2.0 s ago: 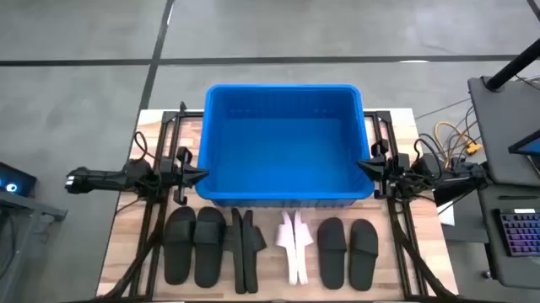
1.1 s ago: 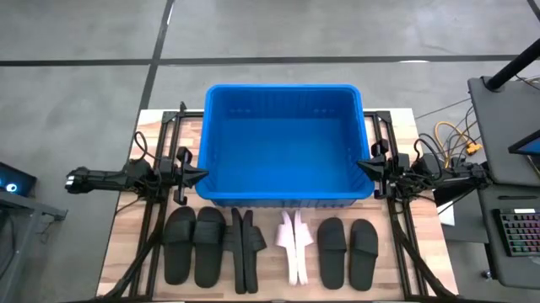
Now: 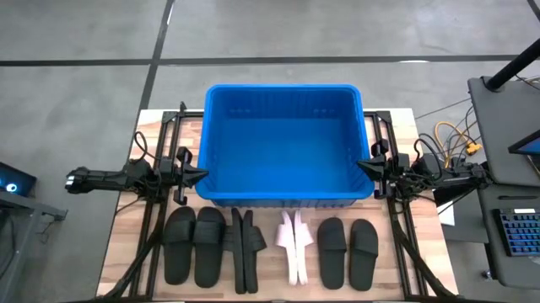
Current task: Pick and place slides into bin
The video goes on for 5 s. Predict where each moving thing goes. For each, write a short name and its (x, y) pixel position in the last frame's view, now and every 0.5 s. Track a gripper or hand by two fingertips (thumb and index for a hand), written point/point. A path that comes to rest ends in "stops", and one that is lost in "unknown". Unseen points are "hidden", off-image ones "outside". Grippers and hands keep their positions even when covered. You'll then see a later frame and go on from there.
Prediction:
robot's left gripper: (207, 173)/(207, 173) (207, 173)/(207, 173) (207, 172)/(207, 172) (205, 164)/(205, 164) (180, 141)/(180, 142) (178, 130)/(175, 139) (179, 127)/(177, 134) stops
robot's right gripper: (357, 162)/(357, 162) (357, 162)/(357, 162) (358, 161)/(358, 161) (376, 140)/(376, 140) (379, 130)/(378, 128) (331, 146)/(333, 134) (335, 212)/(334, 200) (344, 244)/(345, 233) (336, 257)/(336, 247) (335, 249)/(335, 241) (336, 239)/(336, 239)

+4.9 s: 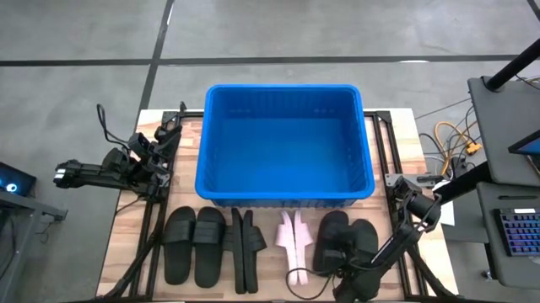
black slide sandal: (331, 244) (339, 254) (336, 227) (332, 173) (328, 138) (326, 135) (330, 136) (335, 137) (338, 139) (334, 144) (333, 146)
human hand: outside outside outside outside outside outside outside (370, 301)/(375, 287) (376, 301)/(385, 290) (378, 301)/(387, 293) outside
robot's right gripper: (335, 239)/(335, 238) (343, 240)/(343, 239) (337, 203)/(337, 203) (332, 145)/(332, 145) (327, 124)/(327, 123) (323, 123)/(323, 123) (327, 124)/(327, 124) (332, 126)/(331, 120) (339, 130)/(338, 117) (334, 126)/(335, 113) (317, 129)/(320, 119)

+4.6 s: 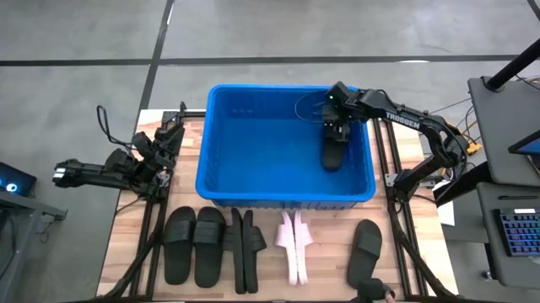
black slide sandal: (364, 254) (364, 254) (364, 254) (364, 254) (363, 254) (363, 253) (364, 252) (362, 267) (337, 258) (317, 230) (324, 187)
robot's left gripper: (183, 123)/(183, 128) (185, 123)/(185, 127) (187, 126)/(187, 132) stops
robot's right gripper: (334, 125)/(335, 112) (314, 129)/(318, 119) (338, 171)/(343, 159) (354, 241)/(357, 227) (363, 256)/(367, 243) (362, 256)/(366, 244) (365, 243)/(370, 232) (371, 249)/(371, 249) (338, 255)/(338, 255) (315, 192)/(315, 192) (312, 164)/(312, 164)

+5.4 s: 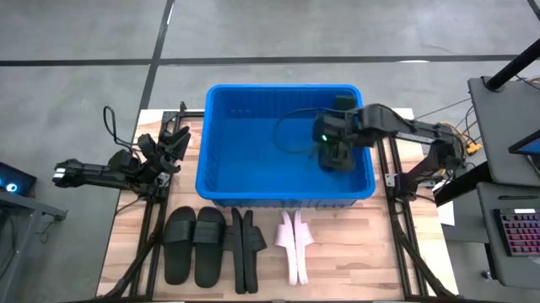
robot's right gripper: (332, 124)/(332, 124) (331, 116)/(331, 116) (335, 122)/(335, 122) (334, 125)/(335, 121) (334, 133)/(338, 120) (332, 136)/(337, 121) (330, 137)/(340, 127) (307, 164)/(316, 153) (309, 234)/(314, 219) (314, 254)/(318, 241) (310, 246)/(315, 235)

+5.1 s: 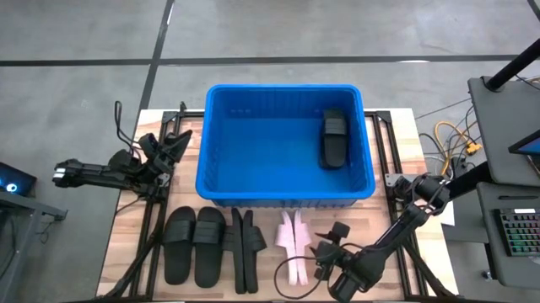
pink slide sandal: (302, 246) (304, 245) (312, 245) (314, 236) (314, 188) (311, 146) (303, 123) (299, 125) (311, 133) (314, 136) (303, 135)
robot's left gripper: (191, 131)/(189, 136) (196, 133)/(195, 138) (199, 134)/(197, 139) (200, 136)/(197, 141) (209, 138)/(206, 144) (213, 136)/(210, 144) (198, 125)/(198, 134) (192, 122)/(192, 131) (185, 121)/(187, 130) stops
robot's right gripper: (309, 246)/(315, 234) (307, 236)/(311, 228) (313, 235)/(313, 235) (322, 231)/(323, 231) (328, 168)/(328, 168) (323, 122)/(323, 121) (310, 108)/(310, 108) (303, 111)/(303, 111) (313, 118)/(313, 118) (310, 121)/(310, 121) (309, 120)/(309, 119)

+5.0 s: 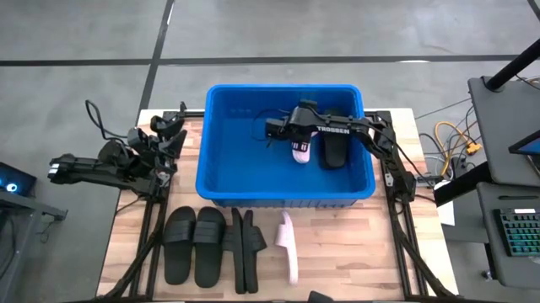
robot's right gripper: (309, 120)/(309, 119) (311, 125)/(311, 124) (309, 126)/(309, 124) (306, 135)/(306, 124) (291, 141)/(293, 130) (291, 134)/(292, 126) (302, 139)/(303, 131) (305, 137)/(305, 129) (306, 133)/(306, 128) (307, 133)/(307, 133) (311, 131)/(311, 131)

